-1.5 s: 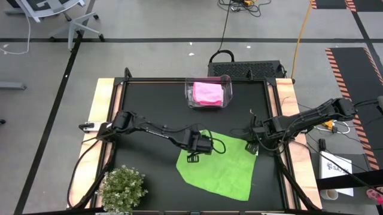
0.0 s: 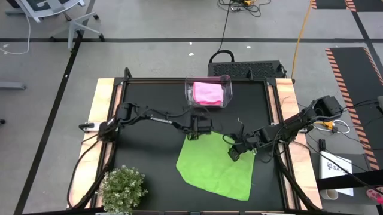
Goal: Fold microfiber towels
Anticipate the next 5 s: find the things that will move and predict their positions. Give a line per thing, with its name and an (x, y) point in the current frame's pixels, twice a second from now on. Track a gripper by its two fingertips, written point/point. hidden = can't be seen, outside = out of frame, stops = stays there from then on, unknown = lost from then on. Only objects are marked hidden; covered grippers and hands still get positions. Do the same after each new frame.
green microfiber towel: (218, 164) (222, 162) (226, 161) (223, 164) (219, 166) (216, 168) stops
robot's left gripper: (193, 117)/(194, 121) (194, 122)/(195, 126) (199, 139)/(199, 144) (194, 151)/(195, 155) (186, 169)/(188, 173) (189, 158)/(192, 162) (192, 149)/(194, 153) (189, 140)/(191, 144) (188, 136)/(190, 140) (183, 133)/(184, 138) (187, 139)/(187, 143)
robot's right gripper: (229, 151)/(229, 151) (240, 145)/(240, 145) (234, 144)/(234, 144) (233, 144)/(233, 144) (228, 146)/(228, 146) (231, 155)/(231, 155) (226, 160)/(226, 160) (226, 160)/(226, 160) (228, 154)/(228, 154) (225, 157)/(225, 157) (225, 157)/(225, 157)

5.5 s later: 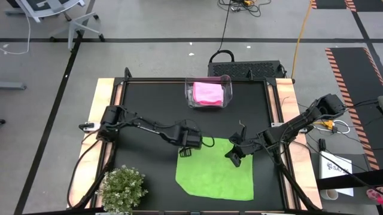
green microfiber towel: (216, 168) (216, 168) (216, 168) (216, 168) (216, 168) (217, 165) (215, 160) (211, 158) stops
robot's left gripper: (187, 135)/(187, 139) (193, 146)/(194, 151) (192, 149)/(192, 153) (183, 126)/(184, 130) (194, 145)/(195, 150) (189, 150)/(190, 154) (184, 147)/(185, 151) (185, 141)/(186, 146) (182, 146)/(184, 150) (181, 147)/(183, 152) (180, 132)/(182, 135)
robot's right gripper: (225, 157)/(225, 157) (225, 157)/(225, 157) (225, 157)/(225, 157) (225, 157)/(225, 157) (230, 162)/(230, 162) (237, 153)/(237, 153) (234, 143)/(234, 143) (232, 144)/(232, 144) (235, 146)/(235, 146) (240, 142)/(240, 142) (242, 137)/(243, 135)

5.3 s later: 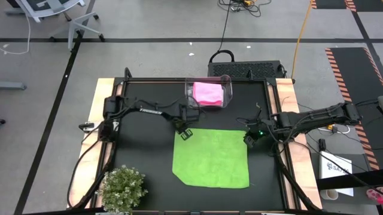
robot's left gripper: (178, 127)/(180, 130) (175, 125)/(178, 129) (177, 126)/(179, 129) (177, 130)/(179, 133) (179, 126)/(181, 129) (180, 128)/(182, 131) (181, 135)/(183, 137) (178, 136)/(180, 139) (180, 129)/(182, 133) (179, 124)/(182, 127) (178, 128)/(181, 131)

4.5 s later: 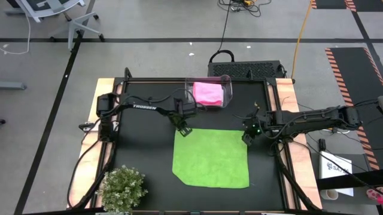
green microfiber towel: (211, 158) (211, 158) (211, 158) (211, 158) (211, 158) (210, 157) (209, 156) (208, 158) (208, 164) (209, 169) (209, 171)
robot's left gripper: (179, 124)/(182, 127) (178, 128)/(181, 131) (178, 129)/(180, 132) (179, 128)/(181, 131) (181, 129)/(181, 130) (180, 128)/(180, 128) (178, 131)/(178, 131) (177, 131)/(177, 131) (176, 143)/(176, 143) (172, 161)/(172, 161) (173, 174)/(173, 175)
robot's right gripper: (242, 137)/(245, 133) (242, 137)/(245, 133) (244, 137)/(247, 133) (242, 138)/(246, 134) (242, 135)/(242, 134) (241, 133)/(241, 133) (240, 132)/(240, 132) (241, 141)/(241, 141) (242, 155)/(242, 155) (245, 167)/(245, 167) (247, 176)/(247, 176)

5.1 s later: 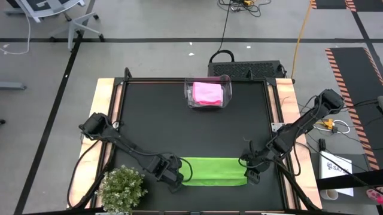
green microfiber towel: (209, 171) (209, 173) (209, 173) (209, 173) (209, 173) (209, 173) (206, 165) (208, 163) stops
robot's left gripper: (172, 177)/(172, 177) (170, 177)/(172, 180) (176, 173)/(179, 177) (182, 163)/(185, 167) (200, 157)/(202, 160) (199, 165)/(201, 169) (190, 161)/(192, 165) stops
robot's right gripper: (246, 177)/(246, 177) (246, 179)/(246, 177) (241, 175)/(242, 172) (235, 167)/(235, 166) (216, 158)/(216, 158) (206, 167)/(206, 167) (204, 159)/(204, 159) (208, 151)/(208, 151) (226, 145)/(226, 145) (229, 156)/(229, 156) (236, 154)/(236, 154)

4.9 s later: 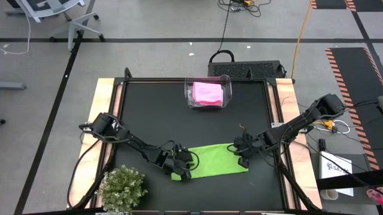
green microfiber towel: (209, 161) (209, 161) (209, 161) (209, 161) (209, 161) (209, 161) (211, 160) (210, 159) (209, 158) (208, 156) (206, 153)
robot's left gripper: (193, 161)/(194, 165) (193, 162)/(194, 166) (193, 162)/(194, 166) (193, 161)/(195, 165) (193, 161)/(195, 165) (195, 159)/(196, 163) (184, 161)/(185, 165) (184, 162)/(185, 166) (185, 163)/(186, 167) (184, 168)/(184, 172) (195, 163)/(196, 167)
robot's right gripper: (234, 155)/(234, 155) (236, 152)/(236, 152) (244, 148)/(244, 147) (239, 146)/(242, 140) (240, 147)/(243, 142) (242, 145)/(242, 145) (246, 143)/(246, 143) (236, 141)/(236, 141) (234, 138)/(234, 138) (232, 136)/(232, 136) (220, 136)/(220, 136)

